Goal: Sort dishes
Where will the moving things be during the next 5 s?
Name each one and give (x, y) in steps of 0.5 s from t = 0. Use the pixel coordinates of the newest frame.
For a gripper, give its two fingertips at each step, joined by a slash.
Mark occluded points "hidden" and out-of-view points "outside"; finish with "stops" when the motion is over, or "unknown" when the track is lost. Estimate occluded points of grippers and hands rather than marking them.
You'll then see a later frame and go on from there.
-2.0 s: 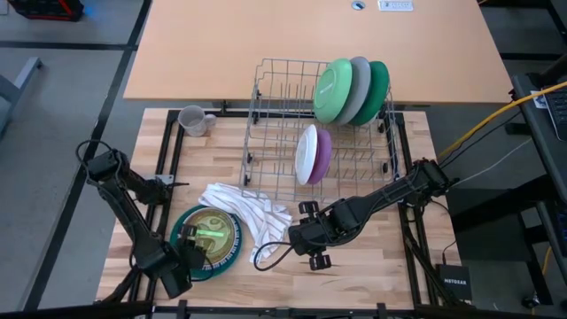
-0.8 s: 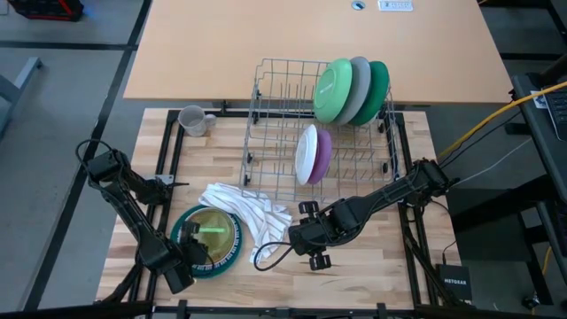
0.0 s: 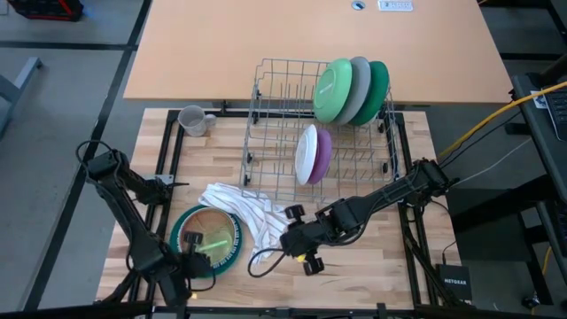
translucent green plate: (211, 243) (221, 250) (231, 250) (241, 251) (249, 250) (250, 248) (250, 245) (263, 229) (299, 196) (342, 164) (371, 142)
robot's left gripper: (202, 265)/(202, 265) (213, 269)/(213, 269) (230, 267)/(230, 268) (231, 267)/(231, 267) (232, 266)/(232, 266) (231, 259)/(231, 260) (232, 254)/(232, 255) (238, 240)/(235, 250) (231, 230)/(230, 240) (233, 225)/(232, 234) (233, 225)/(232, 234)
robot's right gripper: (289, 250)/(286, 241) (271, 262)/(266, 254) (269, 261)/(264, 253) (269, 261)/(265, 255) (268, 259)/(267, 258) (270, 257)/(270, 257) (270, 256)/(270, 255) (278, 240)/(278, 240) (300, 209)/(300, 209) (338, 174)/(338, 174) (377, 151)/(377, 151)

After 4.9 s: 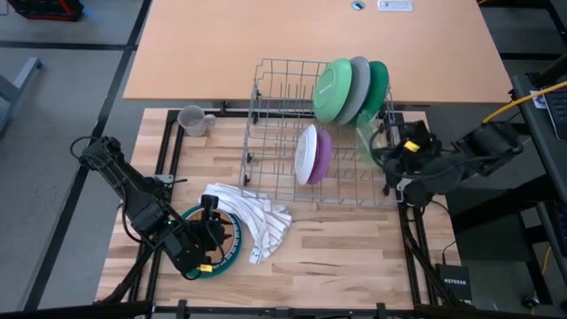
translucent green plate: (369, 139) (379, 150) (379, 155) (378, 160) (377, 165) (373, 166) (370, 165) stops
robot's left gripper: (233, 225)/(232, 234) (233, 225)/(232, 234) (233, 225)/(232, 234) (233, 225)/(232, 234) (233, 225)/(232, 234) (233, 225)/(232, 234) (233, 225)/(232, 234) (230, 230)/(229, 240) (219, 252)/(218, 261) (214, 258)/(213, 267) (211, 259)/(210, 267)
robot's right gripper: (370, 152)/(370, 152) (380, 157)/(380, 157) (377, 162)/(377, 162) (376, 167)/(376, 167) (376, 170)/(376, 170) (376, 174)/(379, 173) (379, 181)/(386, 178) (364, 192)/(368, 187) (336, 217)/(336, 207) (317, 220)/(317, 210) (310, 225)/(310, 215)

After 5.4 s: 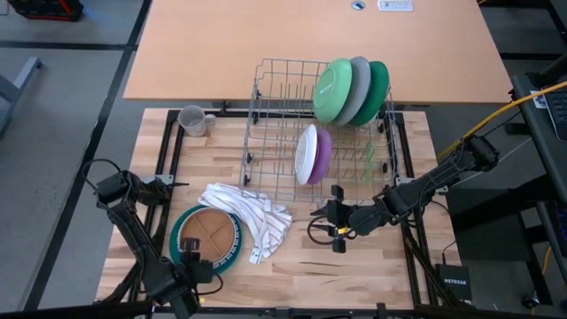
robot's right gripper: (310, 225)/(310, 215) (310, 225)/(310, 215) (310, 225)/(310, 215) (310, 225)/(310, 215) (310, 225)/(310, 215) (310, 225)/(310, 215) (287, 246)/(285, 237) (254, 235)/(250, 228) (243, 239)/(237, 236) stops

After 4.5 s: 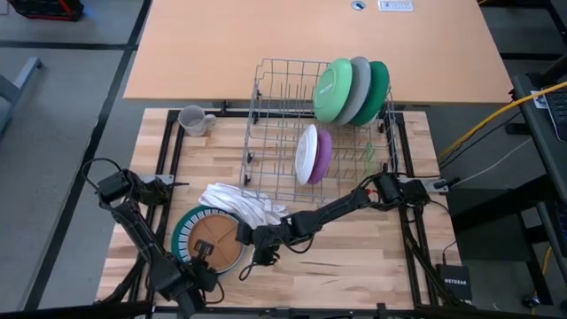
brown divided plate: (215, 241) (214, 240) (213, 239) (212, 238) (210, 237) (212, 235) (215, 230) (216, 225) (225, 210) (245, 187) (324, 147)
robot's left gripper: (204, 269)/(204, 269) (205, 267)/(205, 269) (203, 266)/(202, 273) (199, 263)/(198, 271) (200, 269)/(198, 278) (214, 261)/(212, 270) (227, 258)/(224, 266) (227, 265)/(225, 274) (211, 255)/(210, 265) (207, 246)/(207, 257) (226, 222)/(229, 231)
robot's right gripper: (242, 240)/(236, 238) (242, 240)/(239, 240) (241, 241)/(239, 240) (239, 238)/(237, 237) (237, 238)/(235, 237) (236, 236)/(235, 236) (236, 237)/(235, 236) (236, 234)/(235, 233) (234, 238)/(233, 237) (248, 221)/(248, 220) (307, 171)/(307, 170)

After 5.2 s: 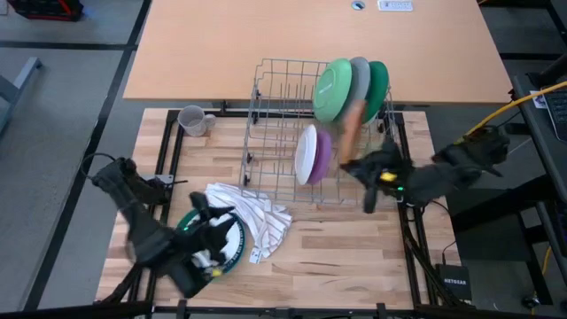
brown divided plate: (351, 134) (372, 145) (367, 156) (368, 156) (366, 161) (366, 165) (368, 163) (370, 161) (371, 158) (373, 155) (374, 153)
robot's left gripper: (235, 207)/(238, 216) (267, 210)/(268, 218) (282, 219)/(281, 227) stops
robot's right gripper: (338, 165)/(338, 165) (364, 172)/(364, 171) (363, 183)/(363, 182) (366, 181)/(366, 180) (364, 183)/(364, 183) (363, 185)/(363, 185) (364, 181)/(364, 180) (364, 185)/(364, 185) (365, 189)/(365, 188) (370, 182)/(370, 182) (371, 182)/(371, 181)

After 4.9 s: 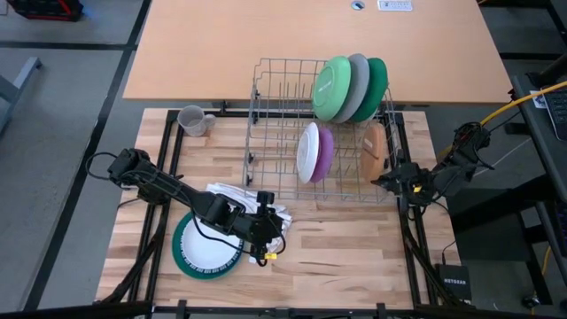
brown divided plate: (374, 153) (372, 154) (359, 164) (363, 156) (367, 149) (368, 152) (368, 156) (367, 156) (367, 154) (366, 150) (363, 147)
robot's left gripper: (284, 220)/(283, 228) (284, 220)/(283, 228) (287, 220)/(286, 228) (288, 218)/(286, 226) (287, 221)/(285, 229) (285, 228)/(283, 237) (285, 228)/(283, 237) (285, 228)/(283, 237) (286, 228)/(284, 237) (311, 220)/(310, 229) (310, 211)/(309, 220)
robot's right gripper: (371, 182)/(371, 181) (371, 183)/(371, 182) (358, 191)/(358, 191) (351, 174)/(351, 173) (365, 171)/(365, 171) (367, 174)/(367, 174) (363, 179)/(363, 178) (362, 178)/(362, 178) (364, 177)/(364, 176) (364, 174)/(364, 174) (362, 172)/(362, 171)

